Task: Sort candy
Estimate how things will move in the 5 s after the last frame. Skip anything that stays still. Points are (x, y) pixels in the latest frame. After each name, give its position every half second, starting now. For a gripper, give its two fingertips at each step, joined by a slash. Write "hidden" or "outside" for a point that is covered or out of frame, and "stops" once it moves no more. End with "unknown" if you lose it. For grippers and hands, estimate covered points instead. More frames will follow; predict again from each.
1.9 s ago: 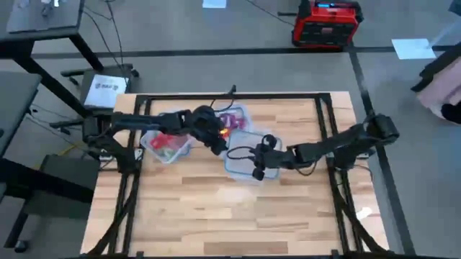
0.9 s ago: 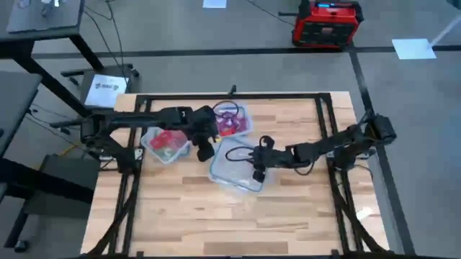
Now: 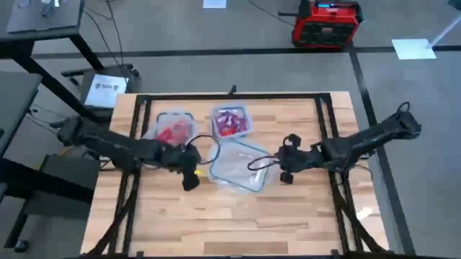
clear container with blue-rimmed lid: (240, 167) (241, 167) (240, 167) (240, 167) (241, 167) (242, 170) (241, 172) (241, 174) stops
robot's left gripper: (199, 166)/(201, 172) (201, 169)/(202, 175) (211, 174)/(212, 180) (210, 183)/(211, 189) (214, 187)/(216, 193) (213, 182)/(215, 188) stops
robot's right gripper: (273, 161)/(274, 155) (276, 158)/(279, 154) (276, 154)/(279, 150) (261, 138)/(262, 134) (246, 138)/(247, 135) (241, 144)/(241, 141) (236, 144)/(236, 140) (237, 148)/(237, 144) (237, 136)/(238, 132) (269, 185)/(269, 182) (270, 203)/(270, 199)

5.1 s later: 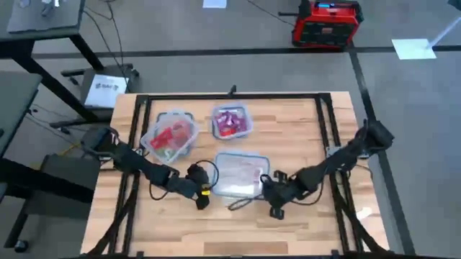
clear container with blue-rimmed lid: (241, 176) (241, 174) (240, 171) (239, 168) (239, 170) (240, 172) (239, 173) (238, 173) (239, 171) (247, 169) (251, 171)
robot's left gripper: (214, 183)/(216, 190) (214, 184)/(216, 191) (208, 186)/(210, 192) (208, 179)/(210, 186) (207, 181)/(209, 187) (206, 184)/(207, 191) (206, 183)/(207, 189) (212, 193)/(212, 200) (229, 205)/(232, 211) (248, 202)/(251, 208) (247, 193)/(252, 198)
robot's right gripper: (267, 200)/(267, 196) (266, 199)/(266, 195) (269, 199)/(269, 196) (267, 186)/(268, 182) (274, 152)/(276, 149) (273, 167)/(274, 163) (273, 165)/(274, 162) (257, 169)/(258, 165) (256, 172)/(257, 168) (258, 182)/(258, 178) (261, 189)/(261, 185)

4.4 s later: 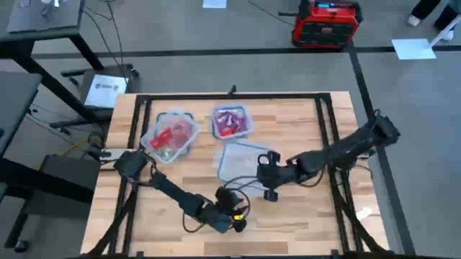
clear container with blue-rimmed lid: (246, 168) (251, 170) (255, 173) (256, 173) (256, 173) (256, 173) (257, 173) (258, 173) (263, 177) (272, 183) (278, 187)
robot's left gripper: (246, 201)/(249, 207) (247, 195)/(252, 200) (248, 190)/(253, 195) (250, 200)/(254, 206) (251, 196)/(255, 202) (253, 195)/(257, 201) (251, 202)/(255, 209) (263, 204)/(266, 211) (262, 201)/(266, 207) (257, 200)/(261, 207) (241, 189)/(244, 195)
robot's right gripper: (257, 180)/(258, 176) (260, 186)/(260, 182) (260, 198)/(260, 195) (284, 171)/(284, 168) (289, 162)/(291, 158) (285, 171)/(286, 168) (294, 172)/(294, 169) (270, 183)/(272, 179) (273, 192)/(274, 189) (290, 203)/(290, 199) (295, 203)/(296, 199)

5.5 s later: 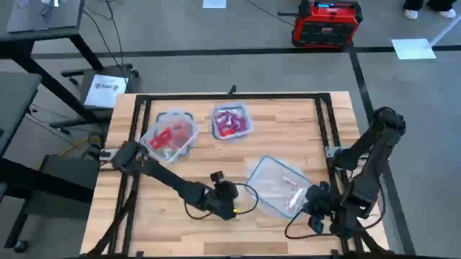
robot's left gripper: (237, 187)/(238, 193) (241, 180)/(241, 186) (242, 180)/(242, 186) (243, 180)/(243, 186) (244, 181)/(244, 188) (250, 184)/(250, 190) (245, 186)/(245, 192) (253, 189)/(253, 196) (247, 213)/(248, 220) (254, 238)/(255, 245) (257, 239)/(258, 246)
robot's right gripper: (302, 210)/(303, 207) (306, 231)/(307, 228) (301, 223)/(302, 219) (294, 217)/(296, 213) (294, 214)/(296, 211) (294, 214)/(295, 211) (300, 222)/(302, 219) (304, 210)/(305, 206) (302, 172)/(304, 168) (310, 160)/(311, 157) (307, 168)/(308, 165)

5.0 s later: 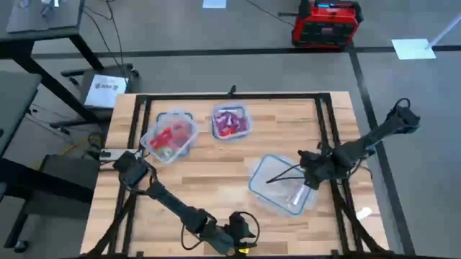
clear container with blue-rimmed lid: (282, 185) (277, 191) (277, 191) (277, 191) (277, 191) (277, 191) (276, 191) (274, 191) (272, 193) (271, 195) (269, 195)
robot's left gripper: (257, 239)/(258, 246) (257, 238)/(258, 245) (240, 205)/(242, 212) (244, 185)/(246, 191) (247, 174)/(248, 181) (250, 174)/(251, 180) (248, 182)/(249, 188) (250, 193)/(250, 199) stops
robot's right gripper: (307, 168)/(308, 165) (310, 174)/(311, 172) (320, 214)/(320, 211) (309, 233)/(310, 230) (300, 223)/(301, 220) (298, 220)/(299, 217) (299, 223)/(300, 220) (290, 218)/(290, 214) (269, 206)/(270, 203) (263, 209)/(264, 206) (262, 205)/(263, 201)

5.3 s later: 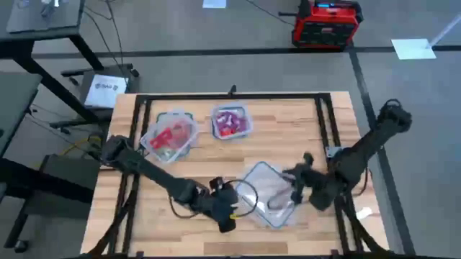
robot's left gripper: (238, 201)/(239, 207) (233, 212)/(235, 217) (253, 209)/(256, 214) (254, 207)/(257, 213) (247, 217)/(248, 223) (248, 231)/(249, 238) (246, 231)/(247, 238) (245, 233)/(246, 240) (248, 228)/(249, 235) (251, 227)/(252, 235) (248, 232)/(249, 239)
robot's right gripper: (280, 175)/(281, 172) (288, 164)/(289, 162) (288, 170)/(289, 168) (289, 185)/(291, 183) (294, 182)/(295, 179) (297, 184)/(298, 181) (303, 196)/(304, 194) (289, 211)/(290, 208) (292, 208)/(293, 205) (290, 207)/(291, 204) (298, 212)/(299, 209)

